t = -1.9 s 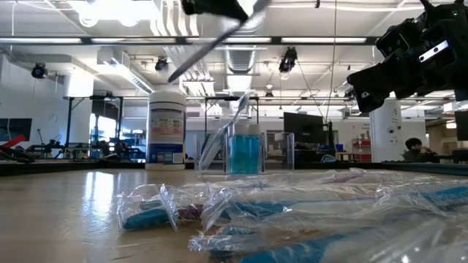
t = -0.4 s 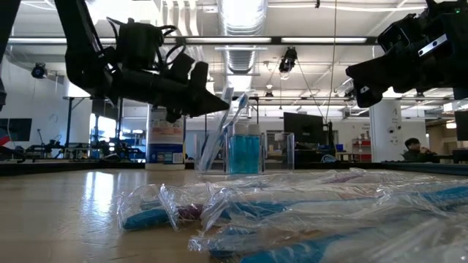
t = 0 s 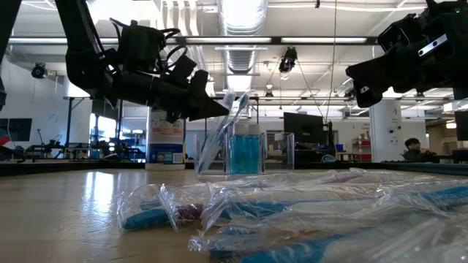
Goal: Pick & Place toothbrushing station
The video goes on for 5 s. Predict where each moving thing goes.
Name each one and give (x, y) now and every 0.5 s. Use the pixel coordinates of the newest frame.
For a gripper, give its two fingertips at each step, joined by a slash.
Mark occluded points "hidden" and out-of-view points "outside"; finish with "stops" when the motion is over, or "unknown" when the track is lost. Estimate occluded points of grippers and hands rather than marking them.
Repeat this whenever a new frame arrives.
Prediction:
wrapped blue toothbrush: (233, 196) (233, 196) (233, 196) (233, 196) (233, 196) (233, 196) (231, 194) (228, 187) (239, 153) (261, 96) (282, 56)
wrapped blue toothbrush: (233, 207) (233, 207) (233, 207) (233, 207) (233, 207) (233, 207) (233, 207) (226, 207) (219, 207) stops
robot's left gripper: (227, 113)/(227, 113) (226, 113)/(227, 113) (219, 96)/(225, 89) (216, 34)/(215, 17) (223, 99)/(226, 84) (261, 154)/(275, 150) (263, 196)/(277, 202) (269, 196)/(270, 196) (271, 111)/(271, 111) (277, 19)/(277, 19) (282, 8)/(282, 8)
robot's right gripper: (348, 70)/(347, 71) (348, 70)/(347, 71) (348, 71)/(347, 72) (348, 73)/(348, 73) (348, 74)/(348, 75) (349, 76)/(348, 76) (349, 79)/(348, 79) (349, 78)/(349, 79) (349, 76)/(348, 77) (365, 28)/(363, 30) (335, 26)/(318, 42)

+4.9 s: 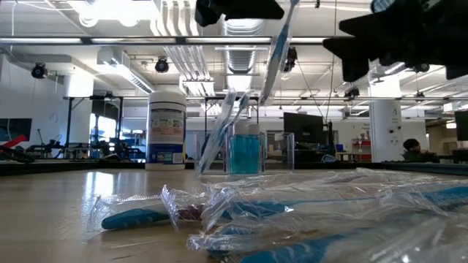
wrapped blue toothbrush: (279, 46) (301, 117) (300, 160) (300, 178) (300, 178) (296, 159) (296, 69) (292, 3) (299, 6) (301, 11) (301, 15)
robot's left gripper: (281, 12)/(281, 12) (283, 6)/(283, 6) (275, 47)/(276, 46) (297, 149)/(312, 149) (284, 185)/(304, 194) (290, 179)/(292, 181) (287, 51)/(288, 51) outside outside outside outside
robot's right gripper: (340, 27)/(325, 42) (294, 25)/(282, 43) (307, 46)/(297, 57) (353, 54)/(340, 67) (358, 52)/(344, 65) (360, 50)/(345, 61) (363, 35)/(346, 46) outside/(338, 3) outside outside outside

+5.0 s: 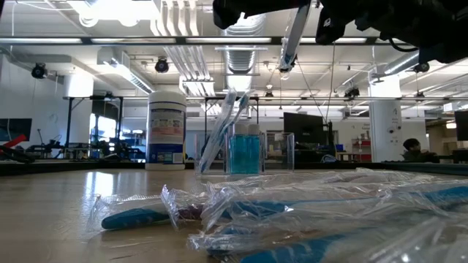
wrapped blue toothbrush: (301, 15) (305, 28) (282, 57) (270, 99) (268, 124) (271, 128) (272, 129) (272, 130) (273, 131) hidden (273, 131)
wrapped blue toothbrush: (219, 207) (219, 207) (219, 207) (219, 207) (219, 207) (219, 207) (219, 207) (219, 207) (220, 207) (225, 202) (238, 173)
robot's left gripper: outside (292, 5)/outside outside outside outside outside outside (237, 40)/(237, 39) (297, 153)/(313, 147) (297, 199)/(317, 204) (294, 190)/(295, 191)
robot's right gripper: outside outside (280, 43)/(280, 44) (264, 94)/(264, 94) (267, 117)/(267, 117) (273, 114)/(276, 120) (316, 47)/(310, 56) (366, 41)/(365, 41) (366, 44)/(364, 46) (365, 44)/(356, 52) (365, 44)/(356, 52)

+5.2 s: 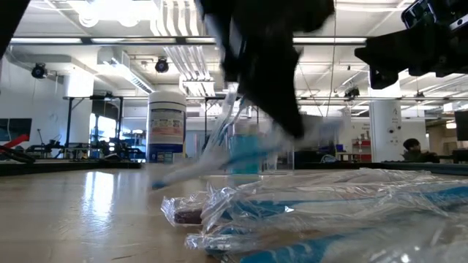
wrapped blue toothbrush: (245, 156) (281, 26) (307, 15) (307, 15) (307, 15) (307, 22) (304, 41) (291, 75) (277, 107) (270, 128) (271, 131)
robot's left gripper: (300, 135)/(301, 135) outside outside outside outside outside outside outside outside outside outside
robot's right gripper: (366, 44)/(356, 52) (372, 20)/(348, 42) outside/(323, 18) outside/(305, 17) (315, 4)/(314, 5) (316, 6)/(316, 7) (314, 33)/(314, 33) (297, 63)/(297, 63) (280, 100)/(280, 100) (272, 122)/(272, 122) (282, 117)/(282, 117)

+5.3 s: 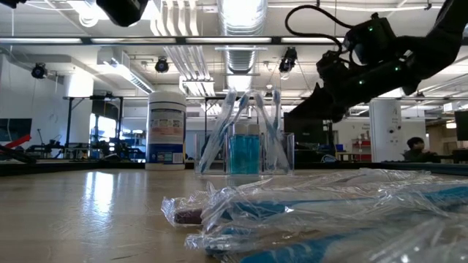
wrapped purple toothbrush: (294, 198) (294, 198) (294, 198) (294, 198) (294, 198) (294, 198) (292, 196) (289, 186) (298, 148) (310, 26) (233, 26)
wrapped blue toothbrush: (322, 218) (322, 218) (322, 218) (322, 218) (322, 218) (322, 218) (319, 216) (304, 208) (292, 203) stops
robot's left gripper: outside outside outside (199, 48)/(199, 47) (266, 113)/(275, 99) (350, 141)/(379, 131) (338, 180)/(366, 179) (344, 186)/(349, 186) (348, 157)/(354, 156) outside (243, 9)/(244, 8)
robot's right gripper: (290, 115)/(292, 117) (333, 39)/(330, 43) (372, 31)/(372, 31) (387, 32)/(387, 32) (382, 36)/(382, 36) (380, 40)/(380, 41) stops

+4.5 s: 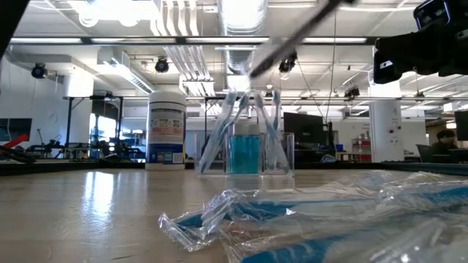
wrapped purple toothbrush: (310, 26) (233, 26) (221, 64) (210, 101) (210, 123) (211, 126) stops
robot's left gripper: outside (243, 9)/(244, 8) (213, 67)/(214, 66) (214, 93)/(216, 93) (215, 117)/(217, 116) (217, 118)/(221, 117) (207, 94)/(217, 91) (221, 35)/(222, 34) (319, 40)/(328, 29) (335, 153)/(374, 141) (324, 192)/(348, 194)

